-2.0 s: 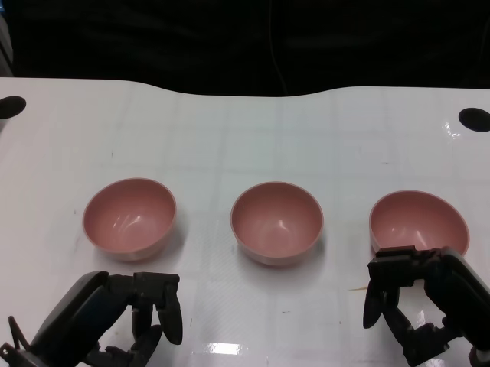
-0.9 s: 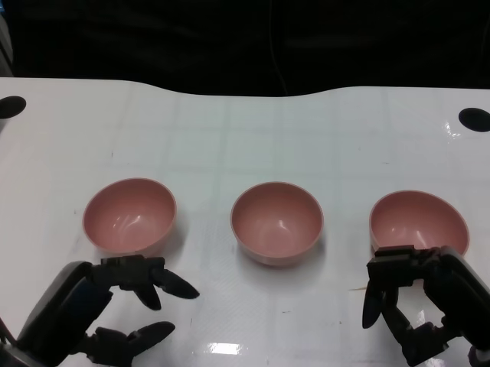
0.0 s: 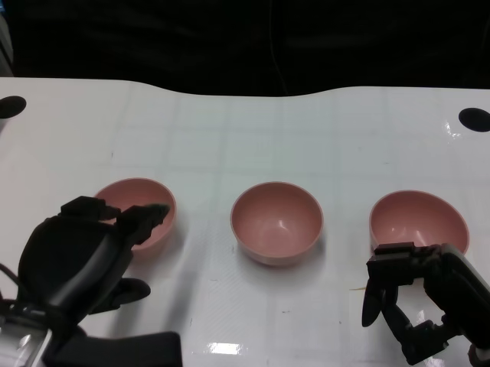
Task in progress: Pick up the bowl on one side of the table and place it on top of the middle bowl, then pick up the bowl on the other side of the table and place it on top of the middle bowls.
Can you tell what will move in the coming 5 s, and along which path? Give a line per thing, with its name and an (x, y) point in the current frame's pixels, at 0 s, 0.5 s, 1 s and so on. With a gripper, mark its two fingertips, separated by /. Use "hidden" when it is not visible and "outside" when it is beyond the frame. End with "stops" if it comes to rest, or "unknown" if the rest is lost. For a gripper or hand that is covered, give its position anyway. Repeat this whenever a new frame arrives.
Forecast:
pink bowl: (129, 219) (127, 219) (125, 219) (130, 216) (181, 167) (241, 175) (284, 189) (281, 219) stops
left gripper: (148, 290)/(167, 208) (146, 284)/(157, 226) (144, 278)/(147, 243) (152, 258)/(153, 228) (195, 222)/(194, 193) (242, 227)/(243, 197) (272, 239)/(277, 206) (264, 254)/(298, 206) (256, 264)/(297, 181) (235, 279)/(267, 191) (190, 301)/(216, 259)

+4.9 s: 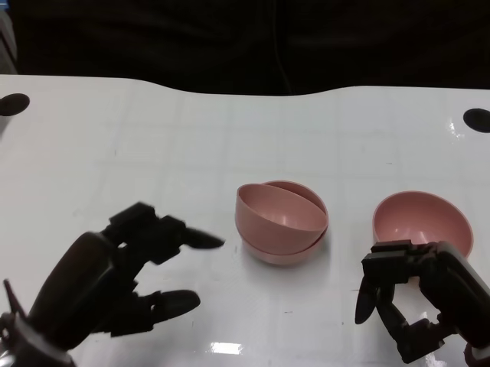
pink bowl: (419, 233) (419, 233) (419, 233) (419, 233) (419, 233) (415, 226) (399, 189) (382, 153) (337, 173) (291, 193) (275, 202)
left gripper: (198, 299)/(222, 242) (155, 311)/(192, 327) (145, 316)/(175, 339) (144, 314)/(174, 336) (149, 315)/(178, 337) (153, 315)/(182, 339) (154, 316)/(182, 340) stops
right gripper: (378, 300)/(358, 322) (380, 297)/(359, 318) (381, 276)/(354, 269) (384, 279)/(370, 206) (401, 297)/(381, 219) (409, 286)/(388, 226) (388, 246)/(375, 203) (366, 206)/(361, 181) (334, 221)/(322, 192) (303, 235)/(284, 202) (299, 251)/(273, 205)

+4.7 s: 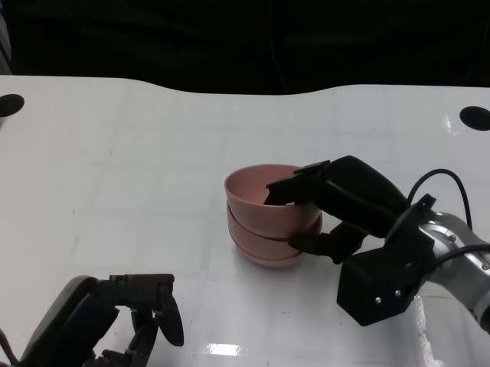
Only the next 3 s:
right gripper: (290, 241)/(268, 206) (305, 259)/(276, 204) (321, 276)/(284, 202) (335, 295)/(295, 205) (346, 319)/(314, 234) (364, 318)/(338, 276) (384, 312)/(364, 321)

